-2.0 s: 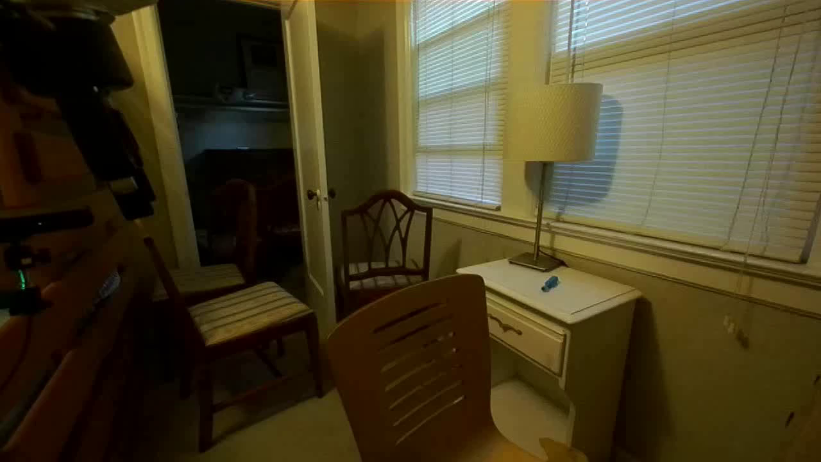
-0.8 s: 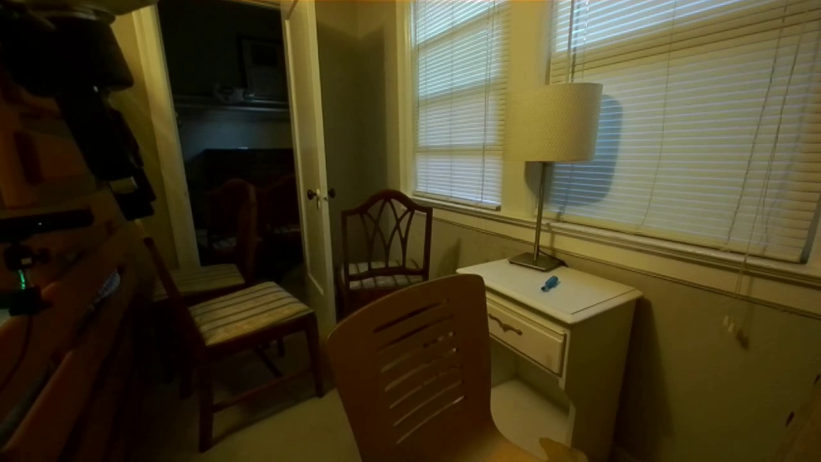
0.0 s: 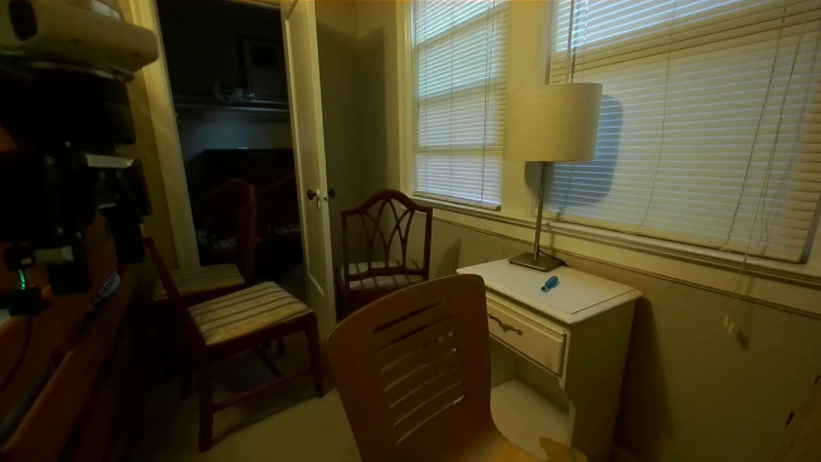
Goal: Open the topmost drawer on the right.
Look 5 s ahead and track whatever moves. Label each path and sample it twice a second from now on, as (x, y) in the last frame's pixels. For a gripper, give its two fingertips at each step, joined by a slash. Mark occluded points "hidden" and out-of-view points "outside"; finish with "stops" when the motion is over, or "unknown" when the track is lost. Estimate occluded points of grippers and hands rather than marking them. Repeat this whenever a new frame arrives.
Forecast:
gripper: (80, 287)/(136, 260) (55, 331)/(152, 292) (28, 376)/(178, 323) (13, 391)/(178, 331) (27, 431)/(191, 362) outside/(209, 414) outside outside outside outside outside

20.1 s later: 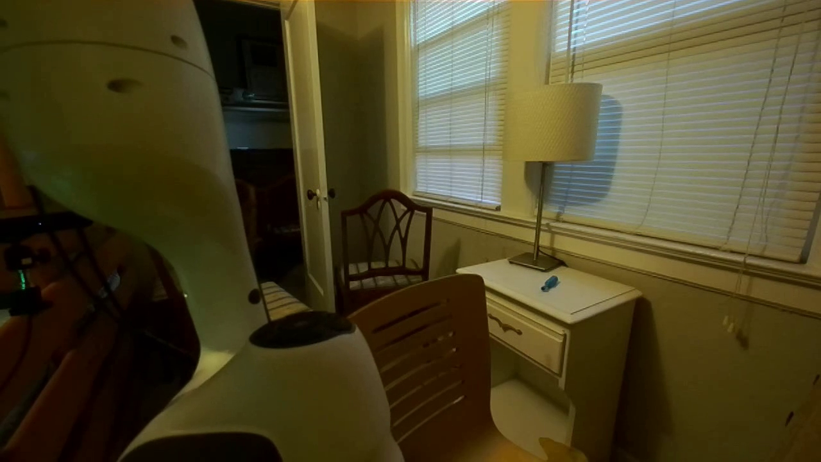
gripper: outside outside outside outside outside outside outside/(341, 459) outside/(372, 445) outside/(373, 434) outside/(357, 424) outside/(318, 442)

